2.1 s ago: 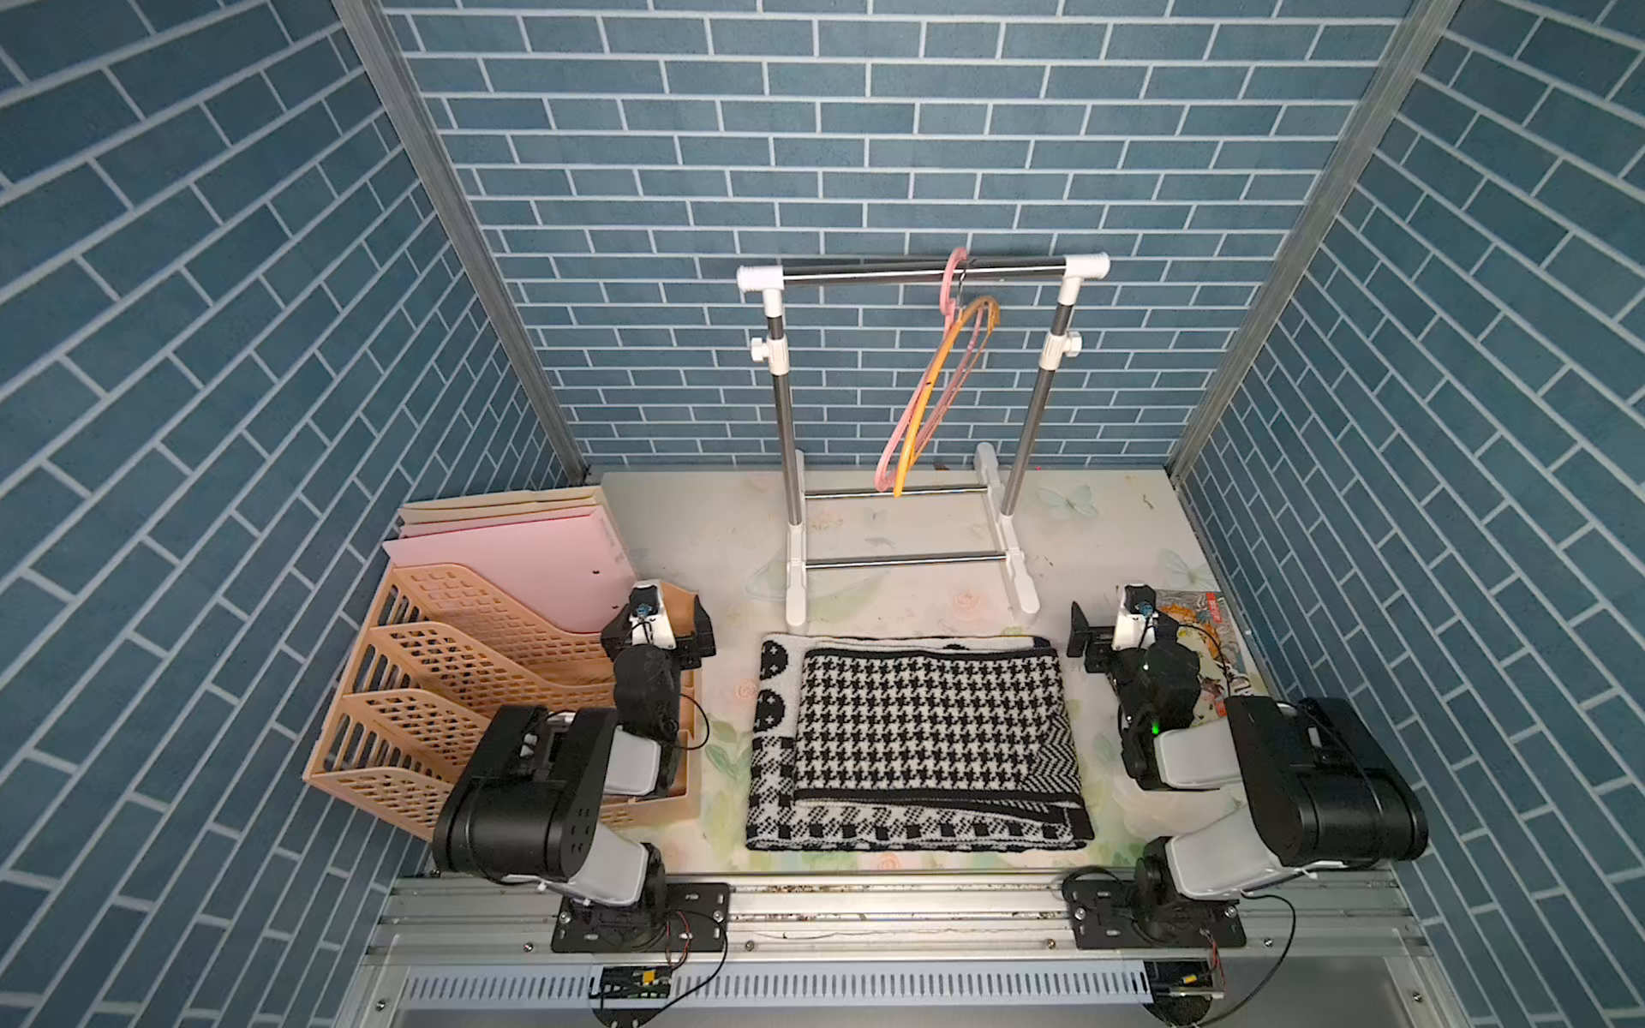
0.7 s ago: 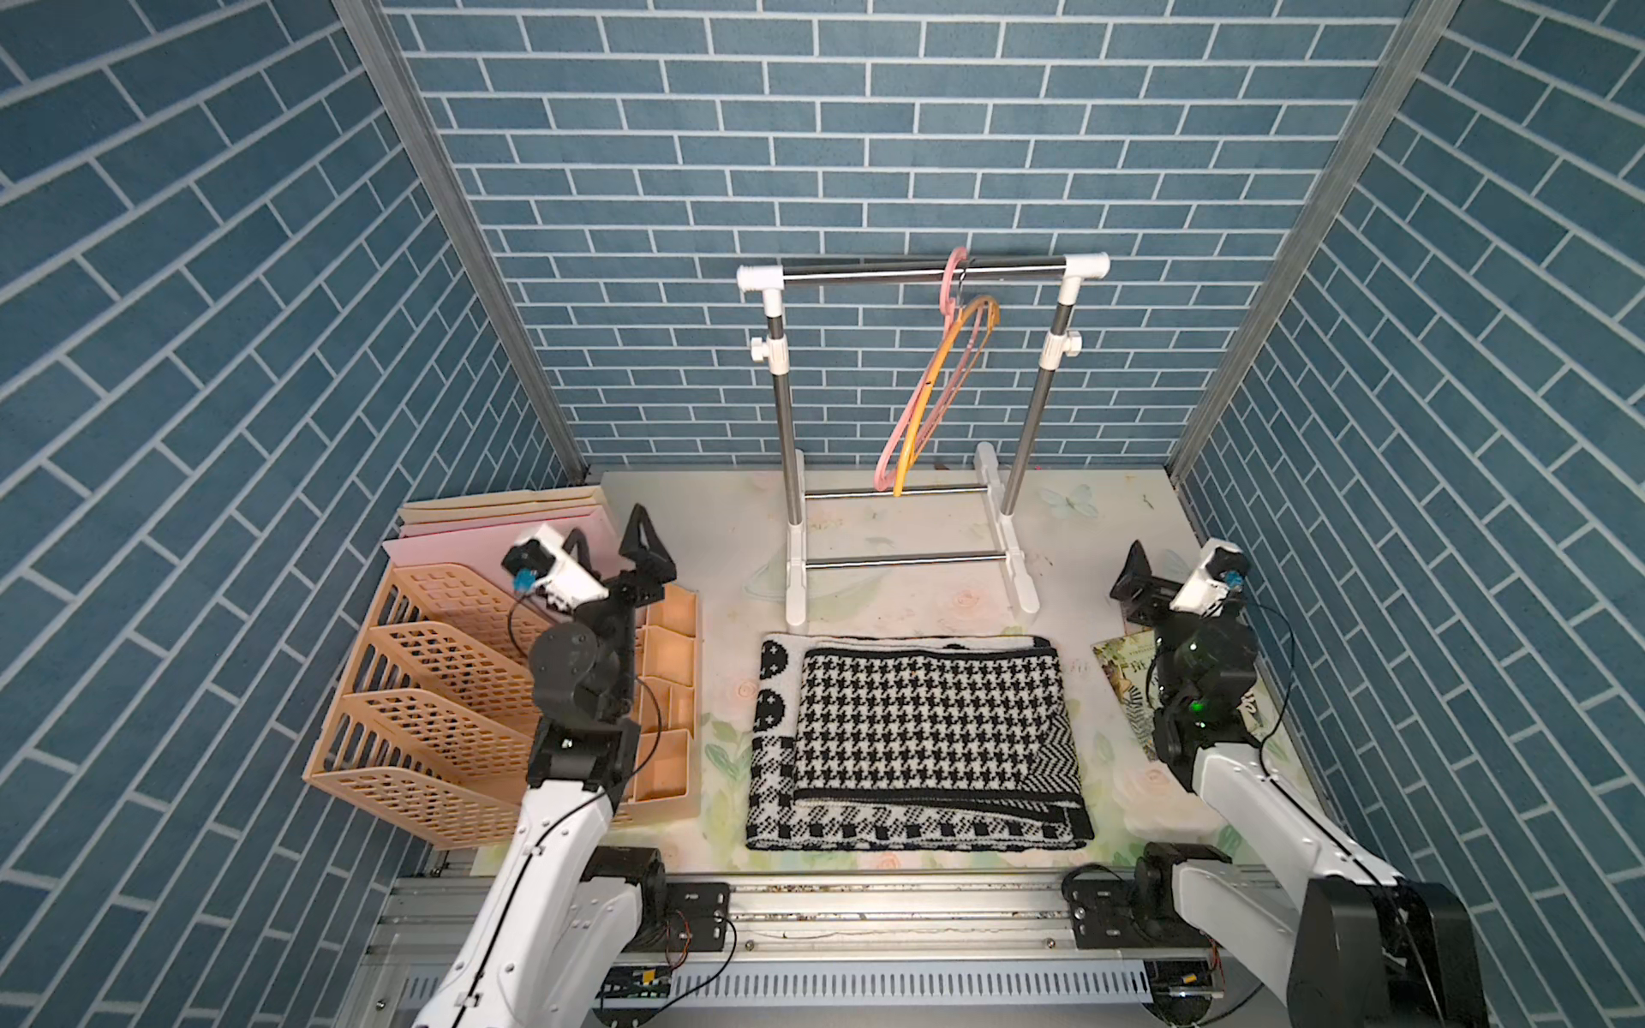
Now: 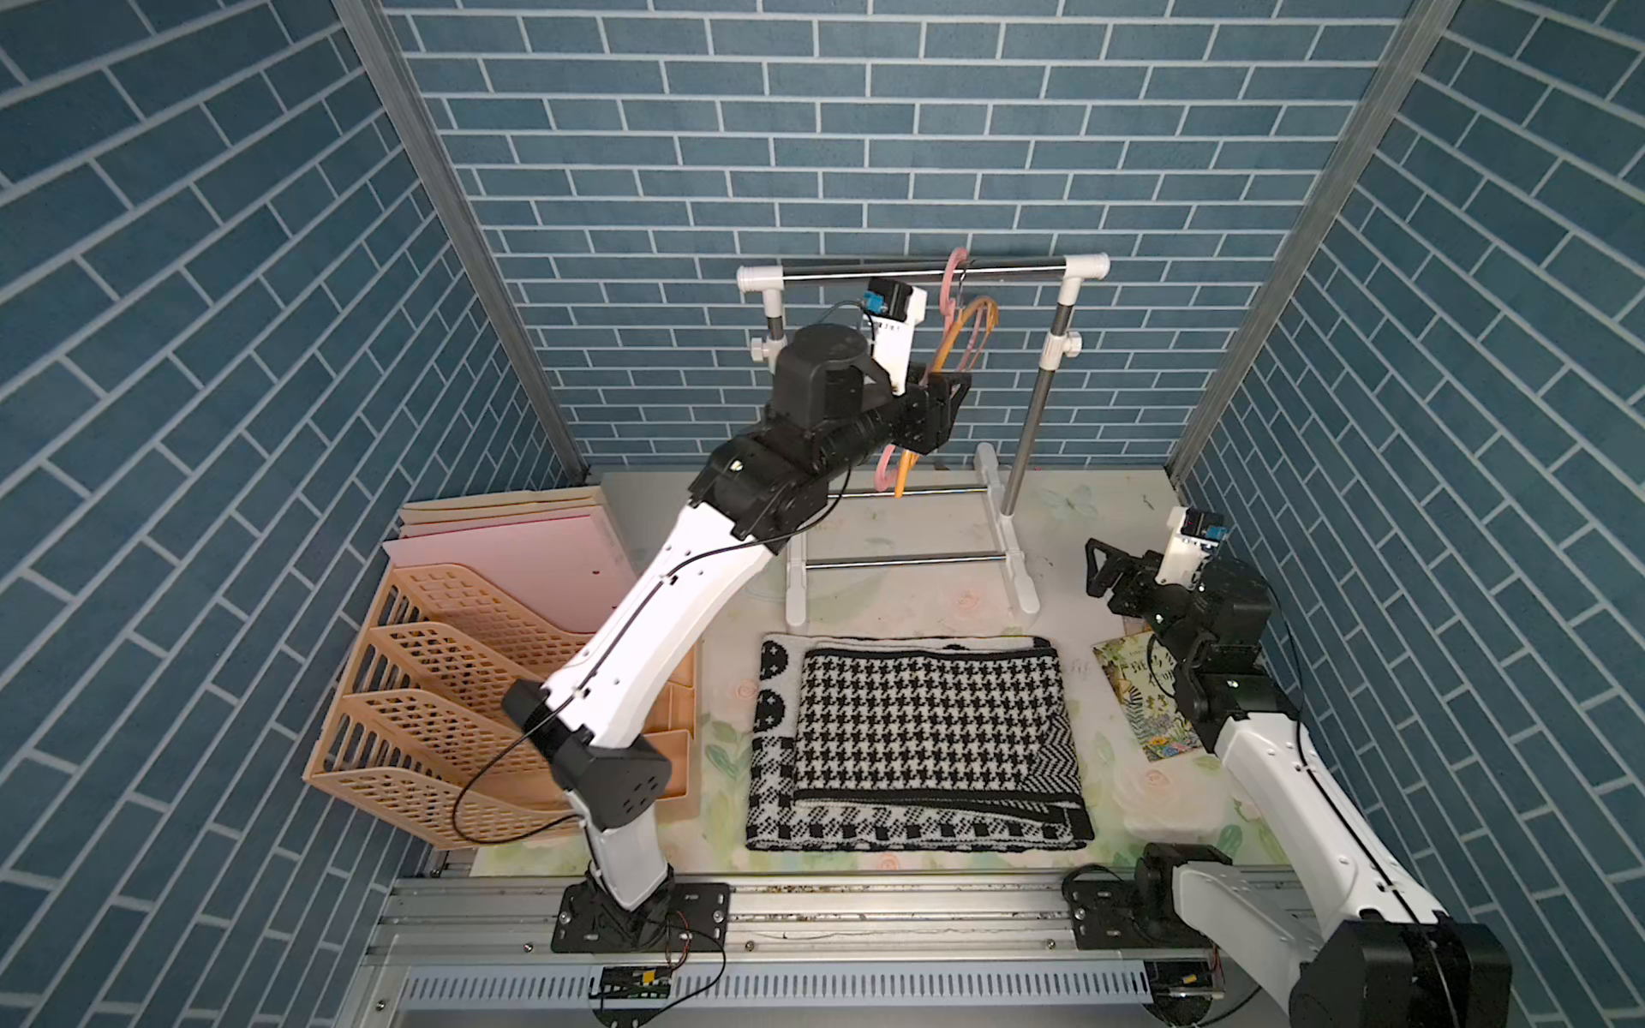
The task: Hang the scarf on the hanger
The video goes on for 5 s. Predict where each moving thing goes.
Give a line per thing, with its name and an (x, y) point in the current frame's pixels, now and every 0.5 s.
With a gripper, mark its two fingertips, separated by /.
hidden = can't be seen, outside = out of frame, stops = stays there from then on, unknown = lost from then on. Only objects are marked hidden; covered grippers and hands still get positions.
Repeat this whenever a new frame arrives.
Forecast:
orange hanger: (946, 380) (948, 377) (948, 375) (957, 376) (949, 378) (949, 378) (935, 412) (921, 446) (907, 481) (869, 671) (920, 689)
left gripper: (925, 368)/(972, 378) (925, 414)/(963, 420) (901, 397)/(937, 404) (889, 402)/(921, 408) (902, 406)/(928, 419) (912, 403)/(933, 411) (888, 451)/(908, 458) (864, 498)/(883, 505) (840, 545)/(859, 553) (825, 702)/(843, 709) (892, 725)/(912, 730)
right gripper: (1090, 540)/(1139, 553) (1083, 551)/(1129, 564) (1076, 558)/(1119, 572) (1071, 568)/(1110, 579) (1069, 571)/(1108, 581) (1069, 571)/(1108, 581) (1069, 571)/(1108, 581) (1069, 571)/(1108, 581) (1069, 571)/(1108, 581) (1064, 594)/(1100, 607) (992, 612)/(1023, 607)

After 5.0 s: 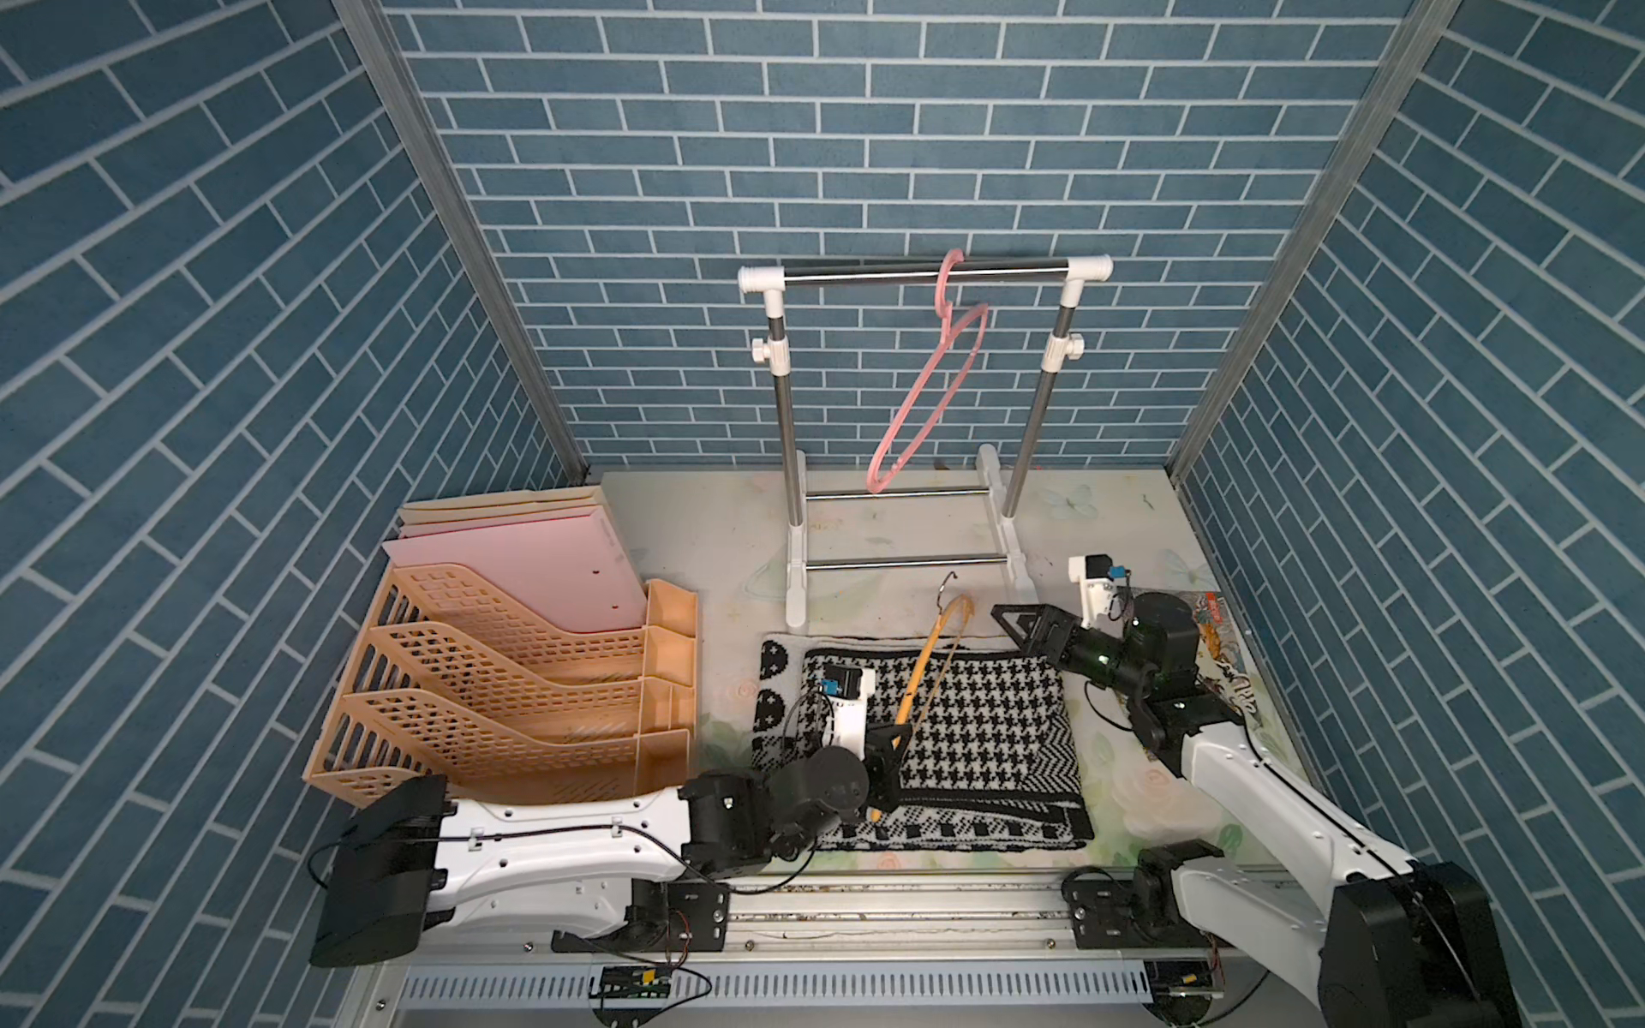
orange hanger: (920, 689) (954, 694) (962, 695) (970, 696) (966, 697) (947, 708) (973, 719) (988, 714) (995, 712) (1008, 705) (994, 682)
left gripper: (892, 725)/(912, 730) (928, 740)/(954, 743) (889, 717)/(917, 719) (851, 694)/(880, 695) (815, 679)/(845, 682) (800, 693)/(829, 705) (803, 699)/(831, 715) stops
right gripper: (992, 612)/(1023, 607) (956, 637)/(982, 630) (957, 650)/(978, 641) (958, 663)/(974, 652) (949, 673)/(961, 661) (937, 681)/(947, 670) (969, 688)/(979, 678) (983, 688)/(994, 677) (992, 694)/(1002, 684) (999, 694)/(1009, 684) (981, 671)/(992, 663)

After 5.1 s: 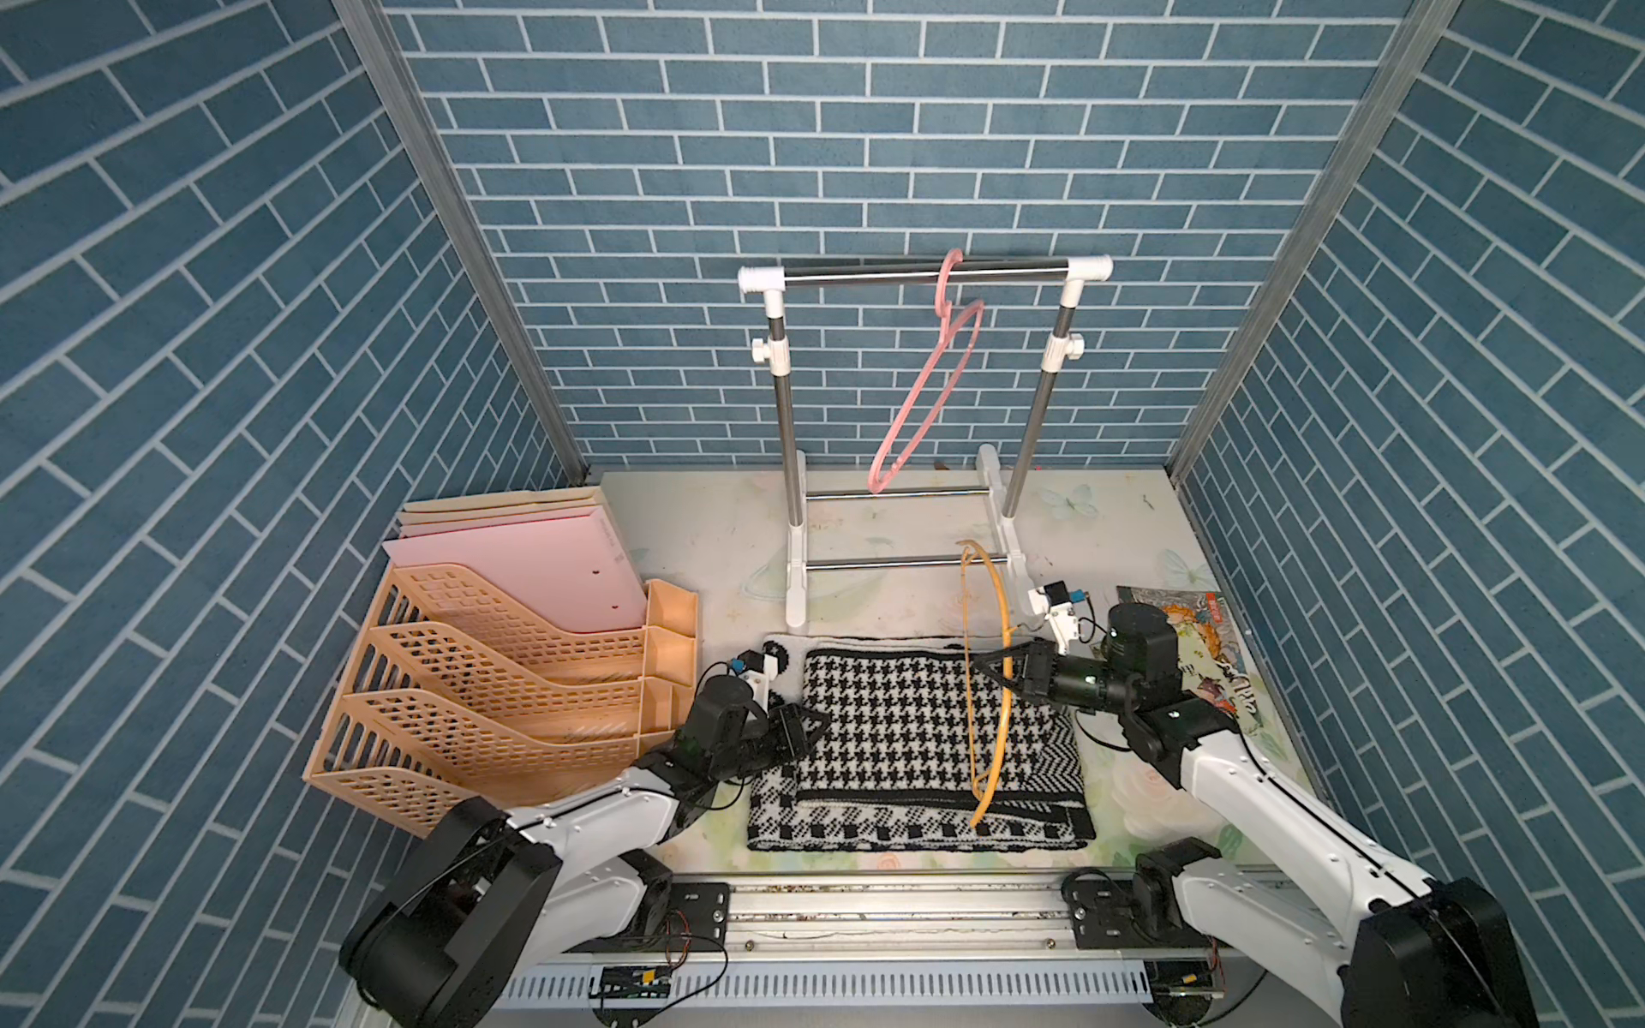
orange hanger: (990, 676) (961, 696) (910, 694) (923, 712) (925, 713) (933, 712) (941, 709) (943, 708) (946, 709) (954, 714) (966, 725)
black and white houndstooth scarf: (933, 727) (933, 727) (933, 727) (936, 727) (948, 727) (970, 727) (979, 727) stops
left gripper: (812, 707)/(835, 722) (815, 707)/(833, 720) (822, 709)/(833, 717) (830, 712)/(838, 717) (863, 698)/(870, 704) (921, 683)/(928, 691) (941, 686)/(949, 693) (943, 684)/(950, 692) (950, 681)/(958, 688) (966, 673)/(974, 681) (979, 676)/(987, 684)
right gripper: (977, 666)/(987, 658) (925, 671)/(936, 660) (874, 663)/(884, 655) (897, 686)/(907, 676) (905, 686)/(915, 676) (926, 692)/(936, 682) (948, 700)/(959, 689) (955, 694)/(965, 684) (959, 694)/(970, 683) (961, 699)/(972, 689) (966, 712)/(977, 702)

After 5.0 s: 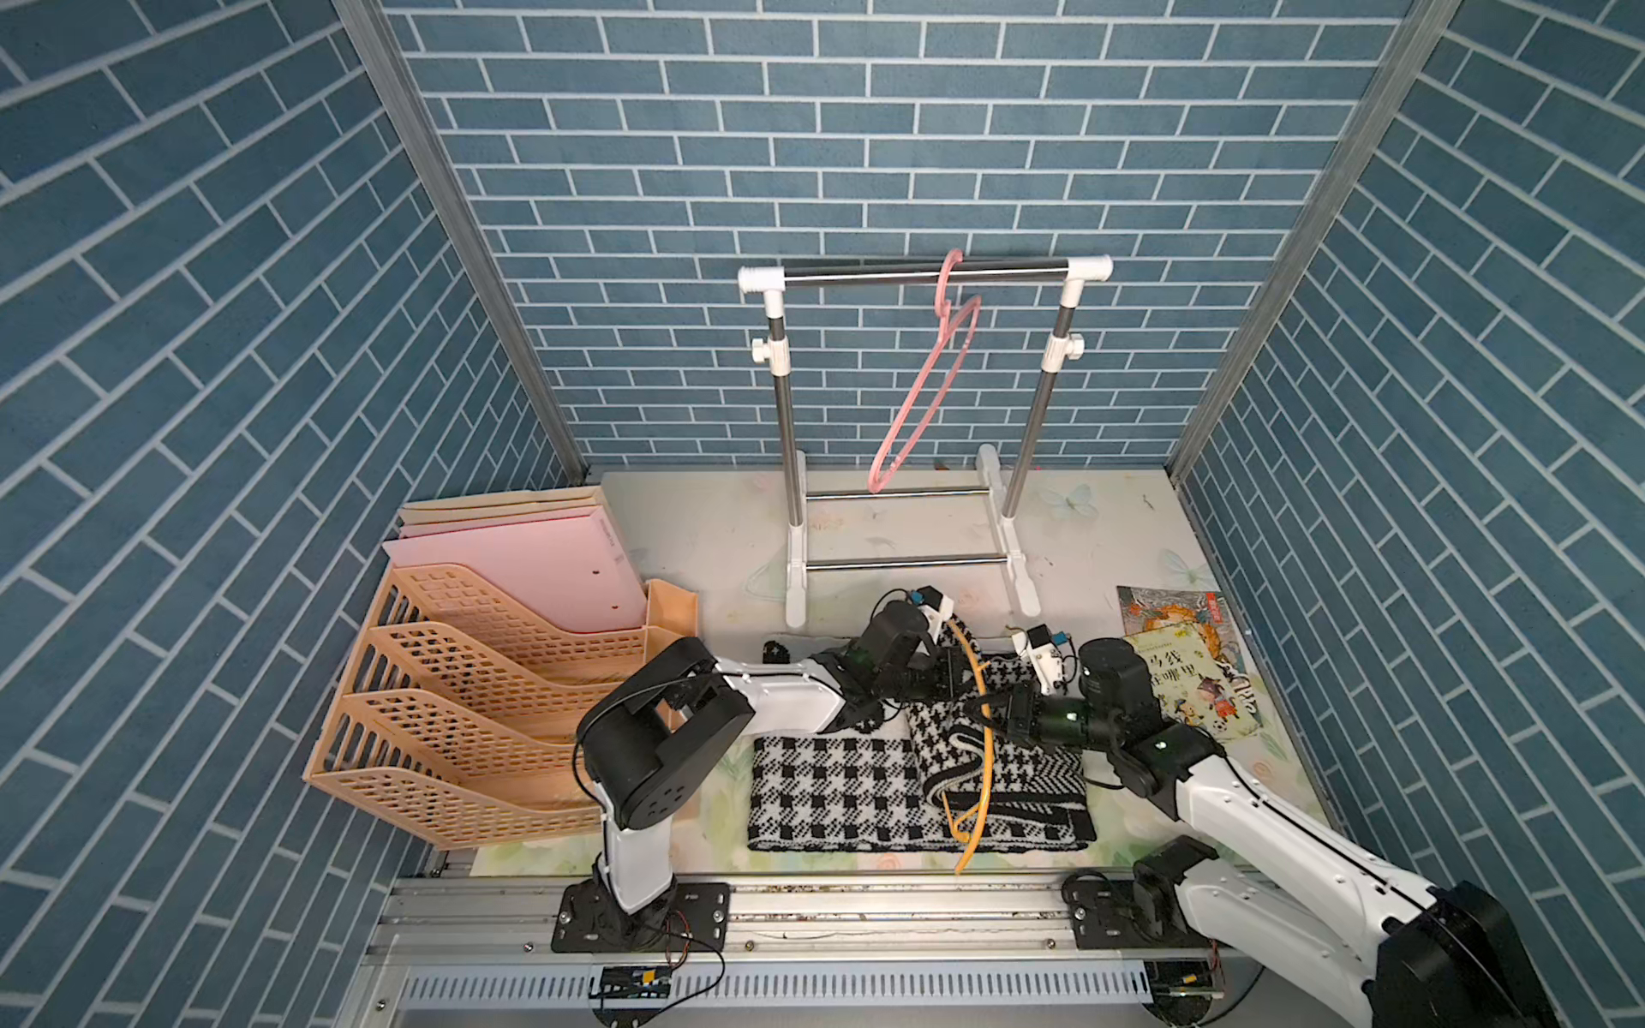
orange hanger: (966, 725) (971, 728) (974, 731) (974, 732) (961, 732) (942, 735) (932, 738) (929, 738) (920, 738) stops
left gripper: (979, 676)/(987, 684) (984, 681)/(990, 692) (986, 677)/(991, 693) (984, 660)/(987, 684) (956, 653)/(961, 678) (919, 654)/(926, 683) (894, 649)/(905, 678) (876, 646)/(890, 673) (869, 645)/(883, 667) (875, 655)/(886, 671) (875, 665)/(883, 676)
right gripper: (966, 712)/(977, 702) (970, 715)/(980, 705) (969, 718)/(980, 707) (964, 720)/(974, 707) (941, 717)/(954, 699) (892, 737)/(916, 714) (885, 743)/(912, 720) (918, 723)/(942, 701) (956, 695)/(974, 673) (965, 692)/(977, 667) (977, 687)/(984, 668)

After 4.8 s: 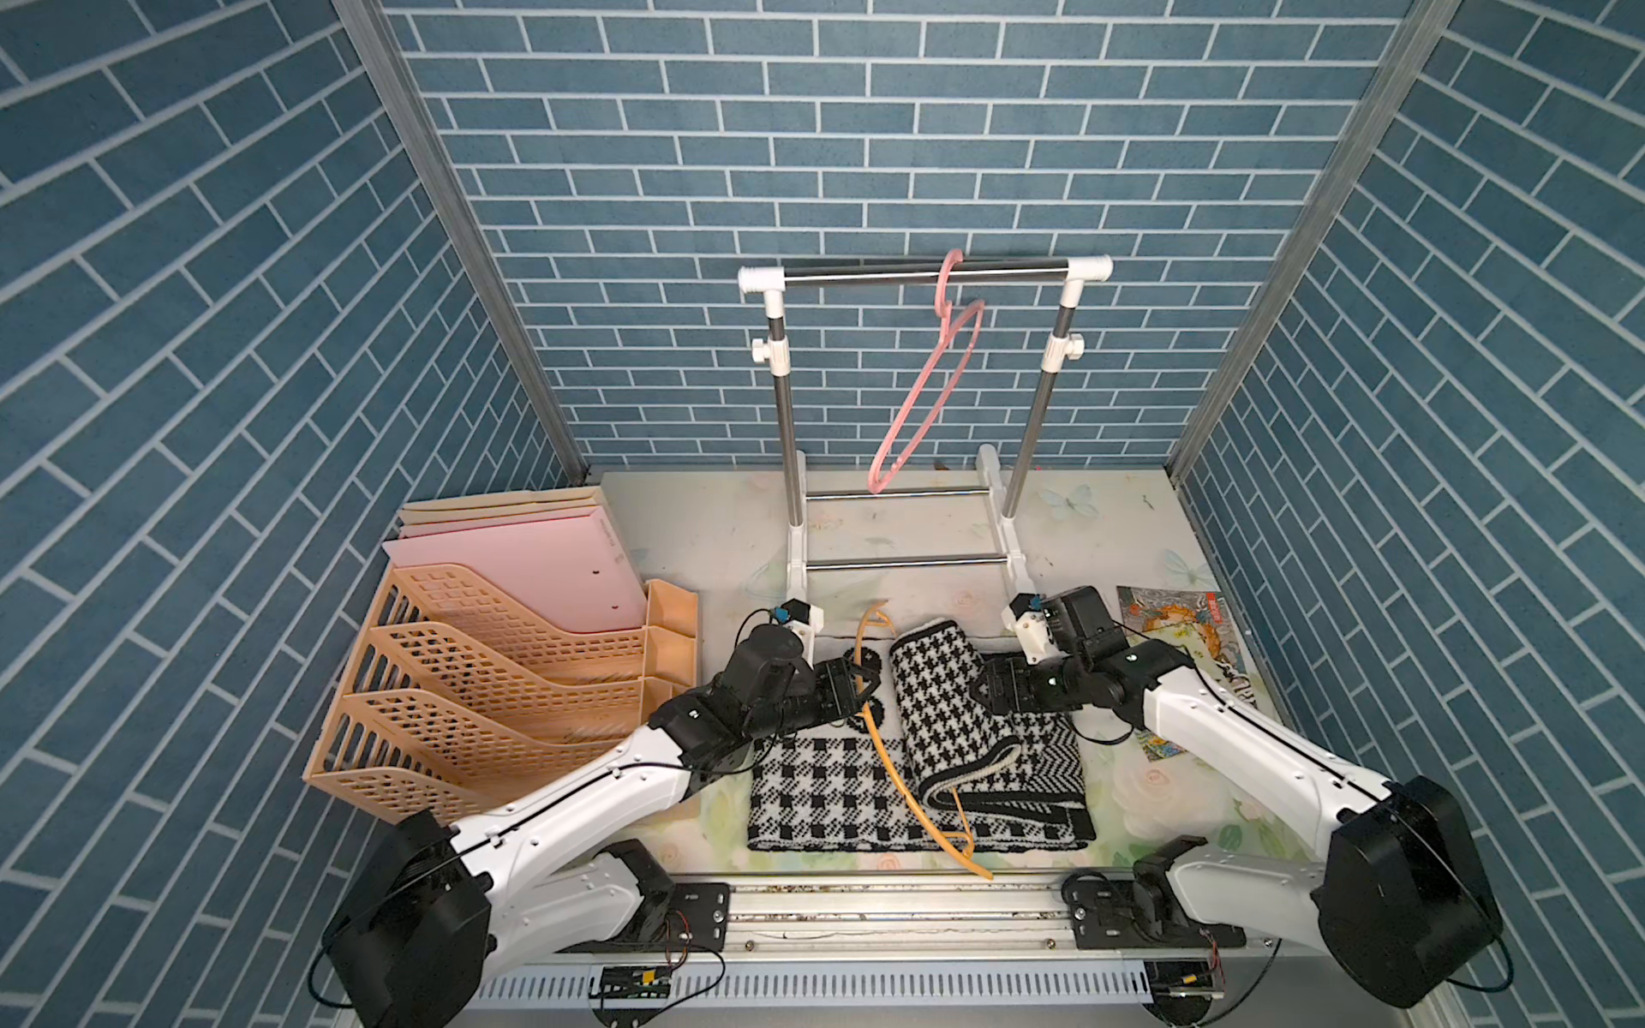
orange hanger: (912, 740) (912, 743) (918, 742) (924, 741) (930, 740) (940, 738) (943, 738) (943, 738) (943, 738) (943, 736) (943, 718)
black and white houndstooth scarf: (982, 727) (982, 727) (990, 725) (998, 723) (1008, 722) (1017, 722) (1020, 722) (1020, 722) (1020, 722) (1019, 722) (1005, 711)
left gripper: (874, 666)/(882, 678) (876, 663)/(884, 673) (881, 661)/(888, 671) (886, 659)/(892, 669) (897, 663)/(902, 673) (906, 658)/(910, 668) (913, 649)/(916, 659) (915, 642)/(918, 652) (915, 640)/(918, 650) (922, 630)/(925, 642) (930, 563)/(938, 579)
right gripper: (974, 689)/(982, 666) (982, 684)/(987, 671) (1004, 689)/(1009, 677) (1025, 694)/(1031, 683) (1054, 702)/(1059, 691) (1067, 709)/(1074, 689) (1058, 667)/(1073, 650) (977, 709)/(1001, 691) (914, 776)/(943, 756) (918, 782)/(940, 768) (920, 765)/(934, 755)

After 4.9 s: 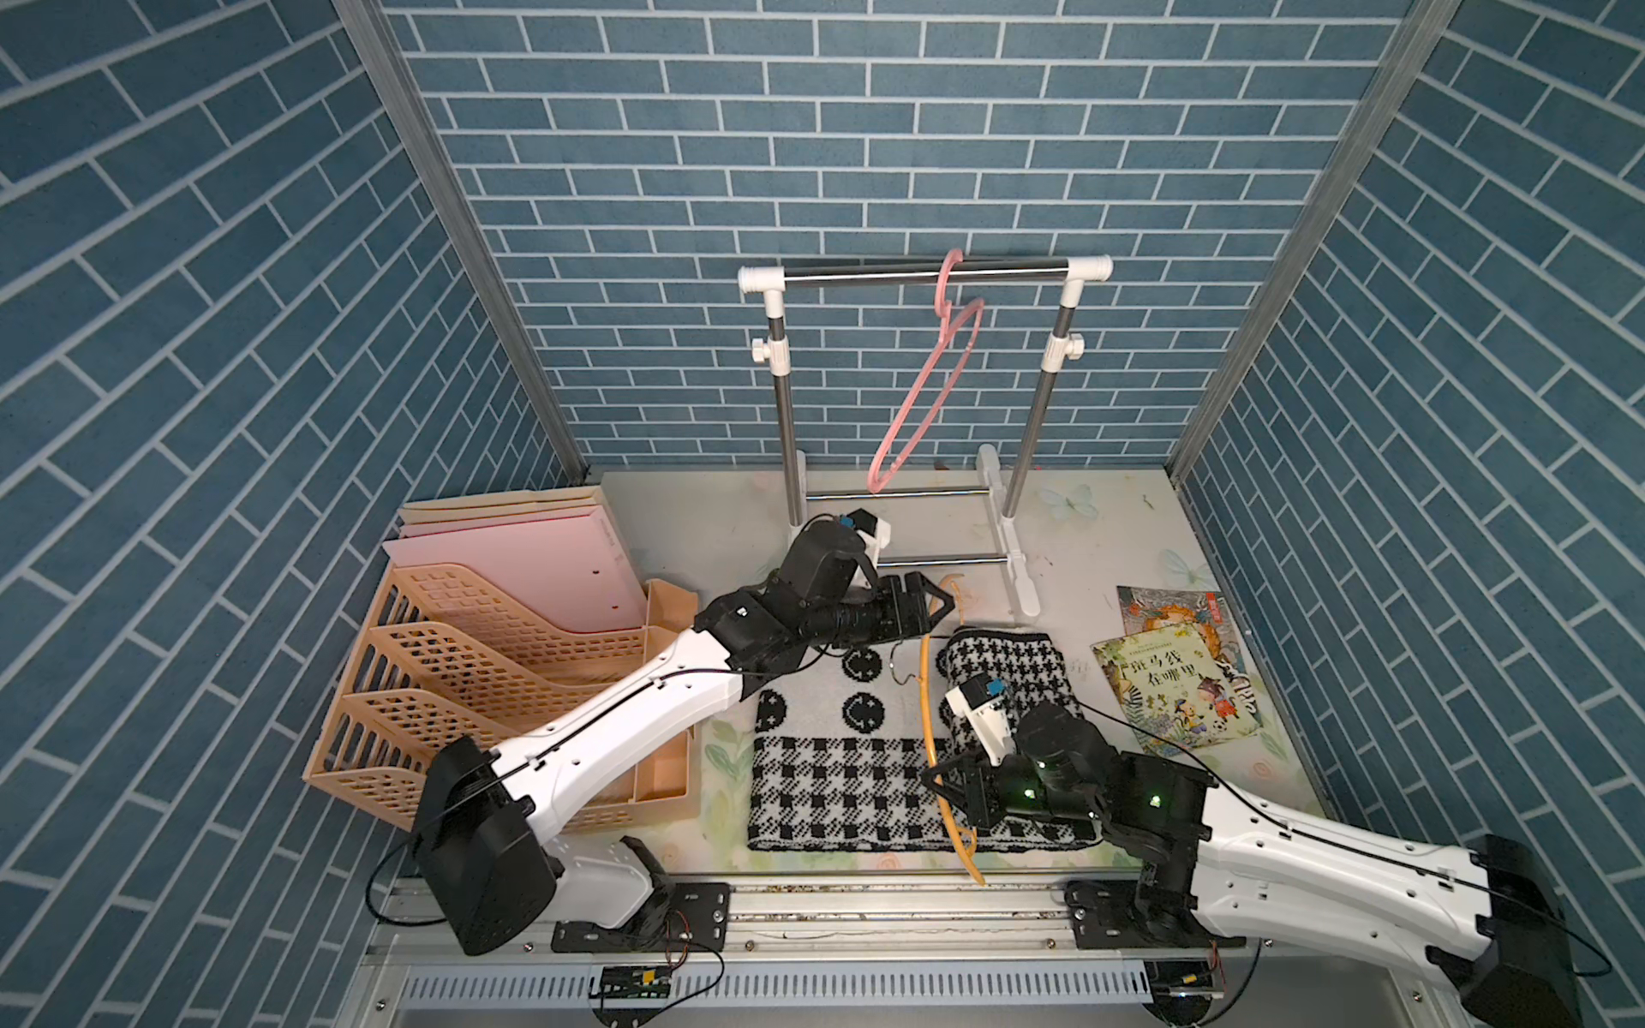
orange hanger: (943, 730) (948, 659) (980, 555) (982, 464) (984, 382) (980, 380) (977, 395) (989, 400) (978, 401) (974, 395) (974, 388)
black and white houndstooth scarf: (1013, 720) (987, 666) (1000, 579) (978, 503) (959, 434) (961, 432) (966, 445) (985, 435) stops
left gripper: (949, 591)/(954, 609) (863, 488)/(882, 498) (819, 523)/(842, 531) (825, 543)/(848, 552) (831, 561)/(854, 572) (834, 567)/(857, 580) (835, 574)/(858, 587) (860, 458)/(885, 471) (907, 392)/(935, 403) (907, 393)/(932, 402) (894, 406)/(915, 414)
right gripper: (920, 776)/(936, 766) (925, 704)/(937, 696) (956, 567)/(966, 559) (966, 457)/(976, 450) (972, 358)/(982, 350) (966, 356)/(977, 348) (966, 374)/(977, 366) (1003, 382)/(1008, 409) (1041, 426)/(1044, 458) (1043, 448)/(1049, 479) (1036, 463)/(1046, 493)

